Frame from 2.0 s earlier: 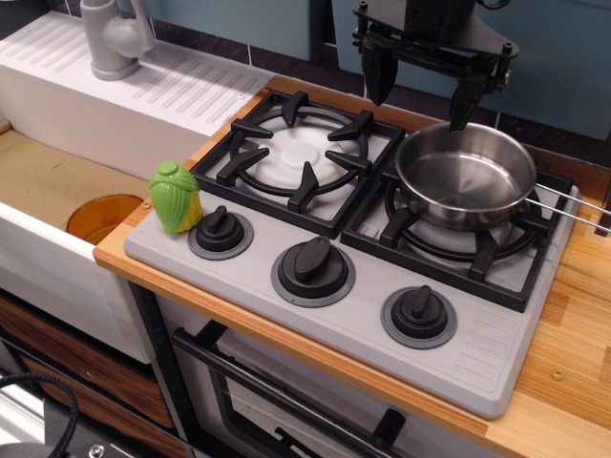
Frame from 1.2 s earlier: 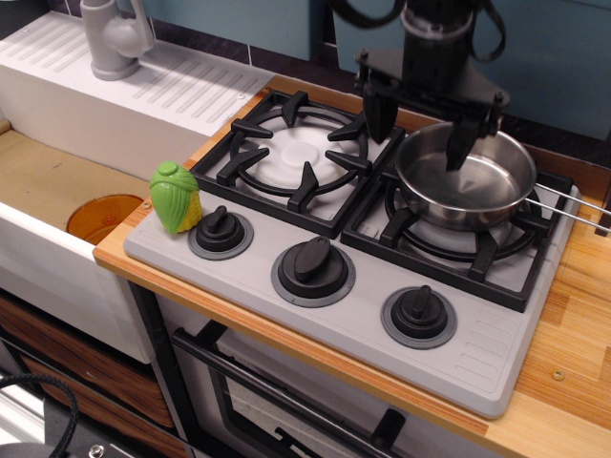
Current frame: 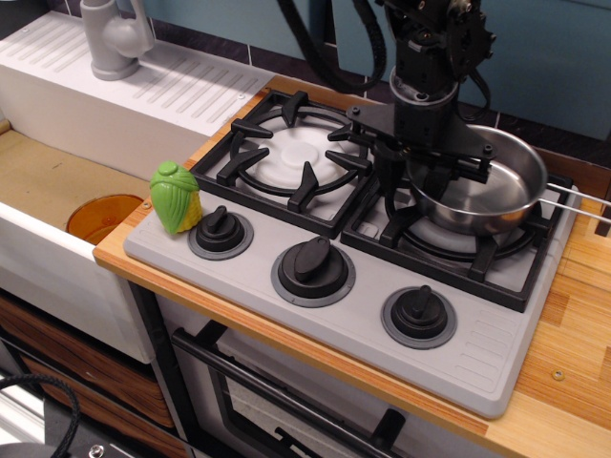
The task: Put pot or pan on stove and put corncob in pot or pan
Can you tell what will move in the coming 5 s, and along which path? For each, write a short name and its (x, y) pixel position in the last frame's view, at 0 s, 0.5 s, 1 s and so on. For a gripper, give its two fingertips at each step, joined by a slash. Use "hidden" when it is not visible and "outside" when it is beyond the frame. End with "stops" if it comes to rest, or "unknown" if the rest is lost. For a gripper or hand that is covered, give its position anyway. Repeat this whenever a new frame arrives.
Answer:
small steel pan with wire handle: (478, 180) (493, 207) (502, 178) (455, 130) (366, 78) (330, 61) (290, 67) (296, 90) (302, 114) (306, 133) (306, 133)
black robot gripper: (389, 194)/(429, 205) (411, 191)/(428, 196) (420, 150)/(439, 156) (381, 102)/(397, 107) (298, 59)/(310, 65) (267, 42)/(279, 48) (234, 52)/(245, 59) (236, 71)/(262, 83) (239, 89)/(279, 108) (241, 99)/(294, 123) (245, 80)/(299, 105)

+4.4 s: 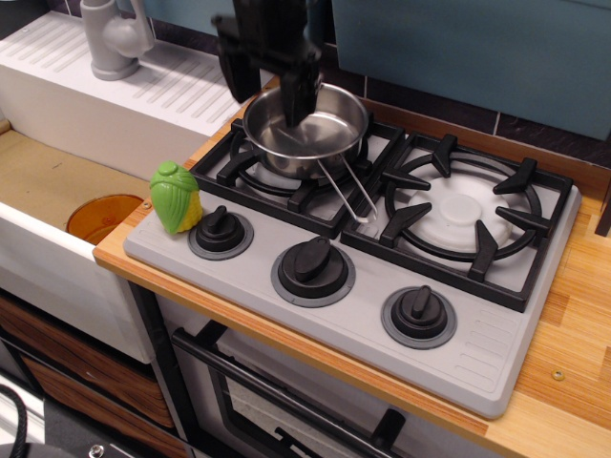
yellow and green toy corncob: (176, 198) (176, 198) (176, 198) (176, 198) (176, 198) (176, 198) (176, 198) (173, 197) (174, 197) (173, 199) (181, 183)
black robot gripper: (241, 103)/(293, 127) (244, 84)/(298, 109) (248, 64)/(303, 91) (235, 46)/(292, 76) (192, 53)/(247, 87) (152, 78)/(203, 117) (135, 135)/(184, 175) (132, 159)/(182, 198) (142, 180)/(192, 216) (149, 193)/(191, 221) (158, 181)/(200, 207)

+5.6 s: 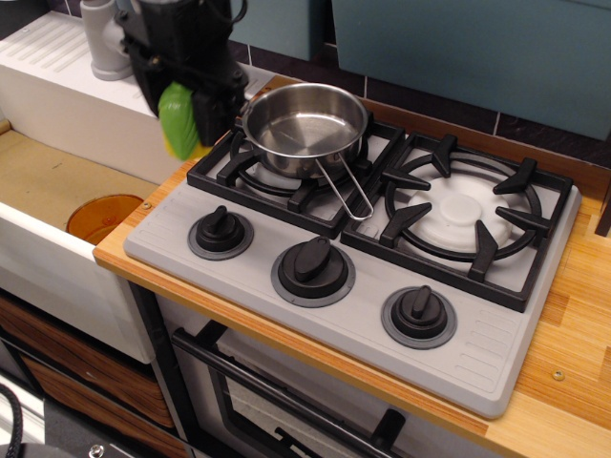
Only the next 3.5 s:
yellow and green toy corncob: (185, 119) (224, 86) (266, 80) (297, 99) (302, 112) (295, 117) stops
black robot gripper: (159, 117)/(207, 146) (197, 86)/(246, 113) (237, 81)/(288, 106) (264, 98)/(321, 124) (250, 97)/(317, 129) (225, 83)/(291, 117) (210, 65)/(273, 99) (198, 64)/(261, 97)

